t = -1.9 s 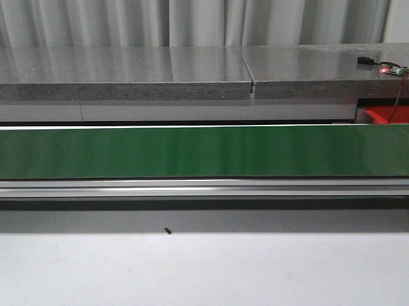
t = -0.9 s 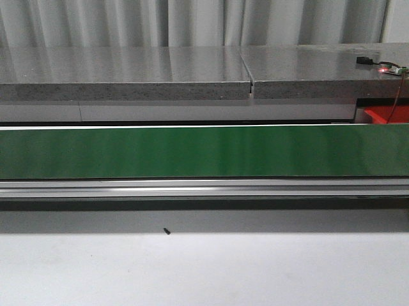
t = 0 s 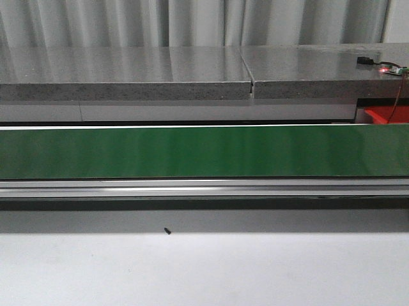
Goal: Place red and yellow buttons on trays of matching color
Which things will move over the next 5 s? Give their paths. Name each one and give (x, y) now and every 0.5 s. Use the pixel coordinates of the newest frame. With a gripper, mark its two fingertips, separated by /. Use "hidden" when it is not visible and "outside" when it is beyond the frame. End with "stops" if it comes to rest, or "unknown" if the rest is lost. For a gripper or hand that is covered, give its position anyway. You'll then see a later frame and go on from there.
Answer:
yellow push button: hidden hidden hidden hidden hidden hidden (5, 150) (15, 140) (32, 138) (54, 138) (76, 138)

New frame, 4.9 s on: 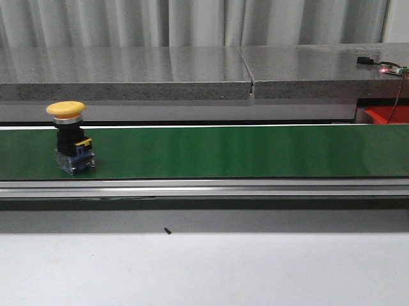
yellow push button: (72, 138) (94, 137) (116, 137) (137, 137) (160, 137) (181, 136) (202, 136) (223, 136) (245, 136) (267, 135) (290, 135)
red push button: hidden hidden hidden hidden hidden (2, 143) (6, 132) (20, 130) (40, 129) (59, 129) (81, 129)
robot's right gripper: outside outside outside outside outside outside outside outside outside (321, 57)/(364, 53) (292, 109)/(327, 101)

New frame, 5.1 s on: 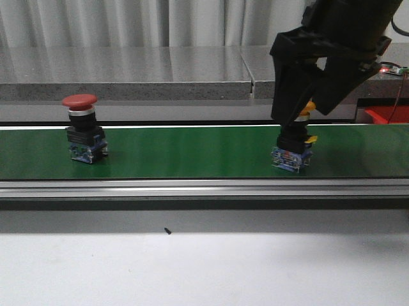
yellow push button: (295, 135) (307, 133) hidden hidden hidden hidden hidden hidden hidden hidden hidden
red push button: (85, 129) (105, 129) (125, 128) (144, 128) (163, 128) (184, 128) (204, 128) (227, 127) (249, 127) (272, 127) (292, 126)
robot's right gripper: (288, 117)/(322, 109) (294, 115)/(317, 110) (394, 56)/outside outside outside outside outside outside outside (399, 93)/outside (348, 95)/(399, 92)

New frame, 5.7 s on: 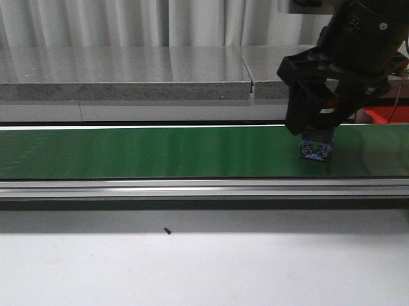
robot's right gripper: (298, 124)/(335, 118) (322, 111)/(346, 109) outside outside outside outside outside outside outside outside outside

